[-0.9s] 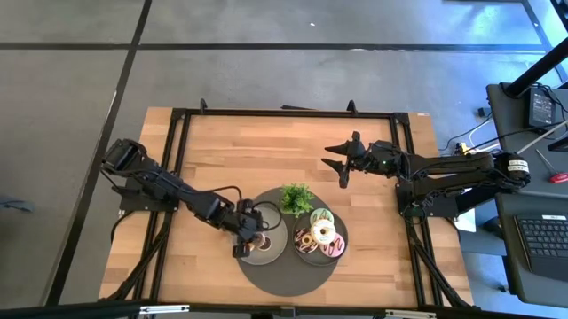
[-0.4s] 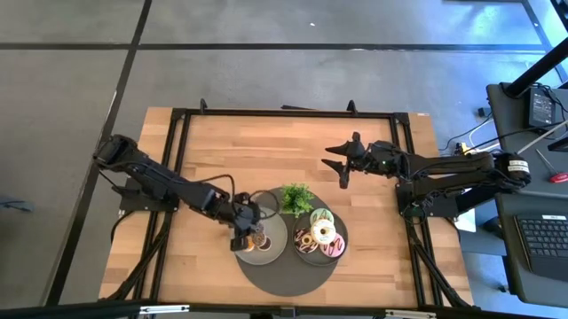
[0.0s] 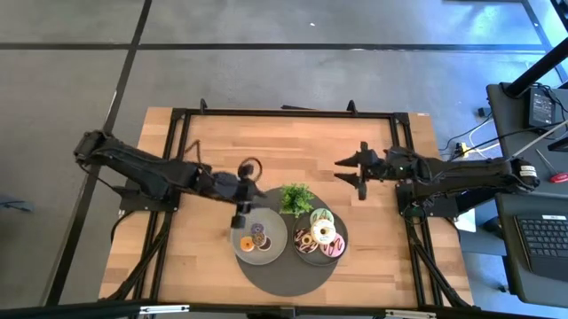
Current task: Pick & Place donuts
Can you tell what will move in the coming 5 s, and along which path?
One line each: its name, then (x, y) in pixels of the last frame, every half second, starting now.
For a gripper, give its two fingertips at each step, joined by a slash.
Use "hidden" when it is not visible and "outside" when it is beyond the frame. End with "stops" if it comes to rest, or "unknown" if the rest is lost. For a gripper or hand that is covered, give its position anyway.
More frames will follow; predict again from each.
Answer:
robot's left gripper: (268, 200)/(267, 207) (252, 170)/(252, 176) (231, 162)/(232, 168) (223, 156)/(224, 162) stops
robot's right gripper: (333, 174)/(334, 163) (350, 186)/(349, 176) (353, 182)/(354, 172) (356, 182)/(356, 172) (356, 180)/(356, 169) stops

